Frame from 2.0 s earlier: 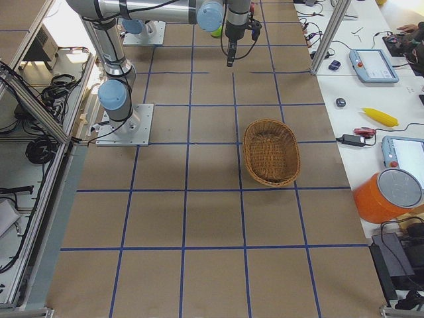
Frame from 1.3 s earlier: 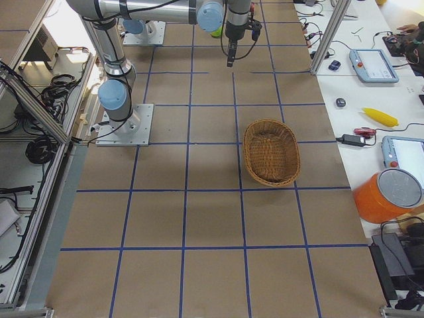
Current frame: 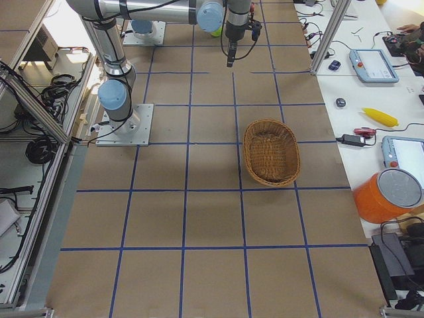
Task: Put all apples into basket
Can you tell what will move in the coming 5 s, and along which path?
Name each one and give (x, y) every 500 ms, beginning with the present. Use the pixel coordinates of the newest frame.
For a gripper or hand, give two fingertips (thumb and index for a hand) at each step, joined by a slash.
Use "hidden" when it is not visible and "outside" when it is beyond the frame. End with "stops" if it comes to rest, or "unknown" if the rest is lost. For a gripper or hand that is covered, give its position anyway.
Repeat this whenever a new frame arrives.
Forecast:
green apple: (216, 30) (217, 30) (219, 29) (222, 38) (226, 51) (230, 64) stops
robot's left gripper: (218, 18)/(217, 27) (217, 24)/(215, 32) (219, 24)/(218, 31) (227, 30)/(230, 37) (230, 55)/(235, 62) (229, 58)/(235, 65) (232, 32)/(236, 41) (228, 3)/(227, 12) outside/(220, 1) outside/(217, 4) (218, 4)/(214, 10)
robot's right gripper: (231, 53)/(229, 67) (230, 54)/(229, 67) (231, 54)/(229, 68) (233, 60)/(231, 74) (239, 64)/(237, 78) (240, 69)/(237, 83) (239, 68)/(236, 81) (234, 55)/(231, 67) (230, 53)/(228, 64) (230, 56)/(229, 67) (229, 58)/(228, 69)

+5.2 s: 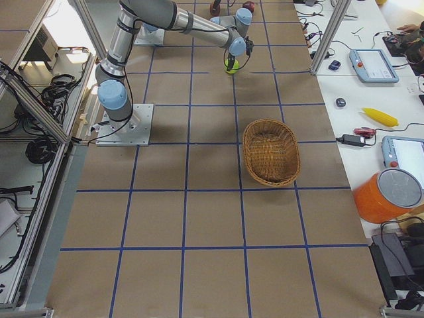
green apple: (231, 67) (240, 71) (249, 76) (260, 107) (269, 143) (270, 158) (272, 173) stops
red apple: (215, 9) hidden hidden hidden (232, 45) (232, 55) (232, 64) stops
robot's left gripper: (217, 5)/(214, 12) (217, 5)/(215, 11) (225, 3)/(225, 10) (230, 19)/(232, 26) (231, 47)/(236, 53) (229, 59)/(235, 65) (235, 45)/(242, 52) (239, 12)/(243, 20) outside outside/(247, 2) (251, 0)/(248, 8)
robot's right gripper: (229, 59)/(228, 70) (234, 61)/(233, 70) (246, 63)/(242, 73) (260, 99)/(257, 111) (266, 142)/(266, 156) (268, 158)/(268, 171) (268, 163)/(268, 178) (269, 146)/(271, 161) (258, 91)/(259, 104) (242, 57)/(239, 69) (232, 53)/(228, 64)

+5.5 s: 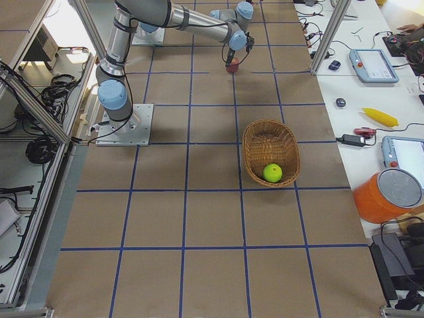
red apple: (232, 65) (233, 65) (234, 65) (239, 74) (250, 96) (261, 120) (268, 140) (268, 147) (268, 152) (270, 154) (271, 155)
dark red apple: (248, 8) hidden hidden hidden hidden hidden (229, 70) stops
robot's left gripper: (250, 3)/(248, 10) (241, 6)/(240, 11) (235, 14)/(235, 20) (230, 27)/(232, 34) (227, 53)/(232, 59) (228, 64)/(233, 70) (226, 52)/(231, 59) (223, 14)/(224, 23) outside/(219, 0) outside outside
robot's right gripper: (230, 56)/(227, 66) (231, 57)/(228, 67) (231, 60)/(227, 70) (237, 60)/(233, 68) (249, 76)/(246, 86) (259, 116)/(259, 128) (268, 143)/(269, 155) (267, 147)/(267, 159) (264, 146)/(265, 158) (264, 122)/(265, 137) (256, 68)/(253, 80)

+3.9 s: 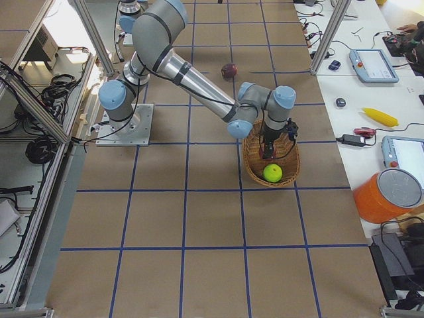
dark red apple: (229, 70) (229, 70) (229, 70) (229, 70) (229, 70) (229, 70) (229, 70) (229, 70) (229, 70) (238, 75) (247, 81)
human hand: (403, 32)/(397, 28) (403, 32)/(397, 28) (403, 32)/(397, 28) (406, 26)/(401, 25) (409, 21)/(405, 22) (410, 17)/(405, 17) (407, 15)/(402, 16) (404, 14)/(399, 15) (408, 8)/(403, 8) outside outside
robot's left gripper: outside/(220, 2) outside outside stops
robot's right gripper: (264, 146)/(265, 158) (264, 131)/(265, 146) (258, 76)/(256, 89) (250, 55)/(249, 66) (240, 57)/(241, 69) (234, 59)/(237, 71) (231, 62)/(234, 73) (227, 63)/(230, 75) (229, 65)/(231, 76) (235, 65)/(237, 74) (249, 68)/(248, 78)

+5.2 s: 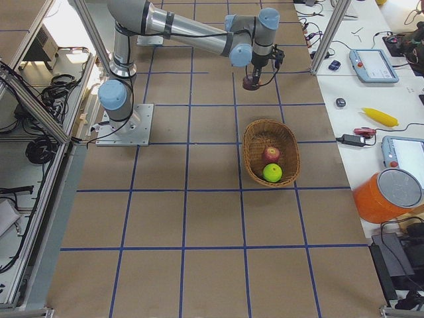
dark red apple: (251, 83) (258, 110) (263, 132) (265, 136) (266, 140) stops
human hand: outside outside (403, 24)/(395, 25) (405, 16)/(398, 15) (407, 7)/(400, 6) (408, 7)/(401, 5) (407, 7)/(401, 4) (402, 9)/(396, 6) (399, 11)/(394, 7) outside outside
robot's right gripper: (255, 77)/(253, 88) (261, 107)/(261, 119) (266, 127)/(268, 140) (269, 130)/(270, 145) (266, 114)/(269, 129) (250, 74)/(251, 88) (231, 56)/(231, 70) (231, 55)/(231, 68) (226, 49)/(227, 62) (224, 46)/(226, 59) (223, 46)/(223, 59)

